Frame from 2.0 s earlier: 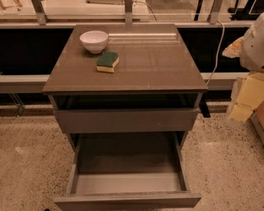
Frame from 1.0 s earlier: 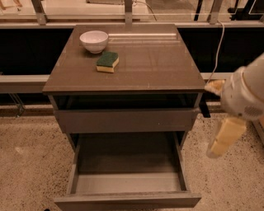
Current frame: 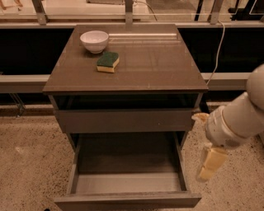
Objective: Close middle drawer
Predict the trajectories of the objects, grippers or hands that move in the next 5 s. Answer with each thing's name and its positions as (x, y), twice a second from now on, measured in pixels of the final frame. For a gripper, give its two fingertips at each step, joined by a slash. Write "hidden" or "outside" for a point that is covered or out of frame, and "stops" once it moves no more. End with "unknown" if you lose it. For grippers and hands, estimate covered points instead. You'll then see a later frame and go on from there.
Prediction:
grey middle drawer: (128, 170) (128, 170) (128, 170) (128, 170) (128, 170) (128, 170) (128, 170) (128, 170) (128, 170) (128, 169) (128, 162)
robot gripper: (192, 117)/(200, 179) (183, 136)/(192, 198) (178, 136)/(187, 195) (168, 139)/(176, 195) (152, 148)/(161, 199) (152, 152)/(161, 203) (153, 161)/(161, 209) (151, 169)/(158, 209) (146, 174)/(150, 209) (142, 168)/(148, 205) (139, 161)/(145, 194)

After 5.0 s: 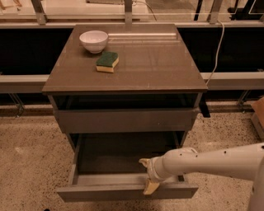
grey middle drawer: (128, 162) (128, 148) (128, 140) (128, 139) (128, 138) (128, 138) (128, 138) (128, 138) (128, 138) (128, 138) (128, 133)
robot gripper: (139, 161)/(145, 194) (138, 150)/(140, 175) (138, 138)/(137, 163) (141, 141)/(140, 173) (144, 145)/(144, 183) (138, 161)/(137, 185) (128, 177)/(128, 180) (125, 182)/(125, 184) (123, 182)/(123, 185) (115, 170)/(115, 173) (111, 162)/(111, 164)

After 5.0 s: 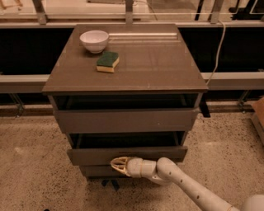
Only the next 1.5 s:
robot gripper: (111, 162)/(111, 164) (108, 156)/(109, 159) stops

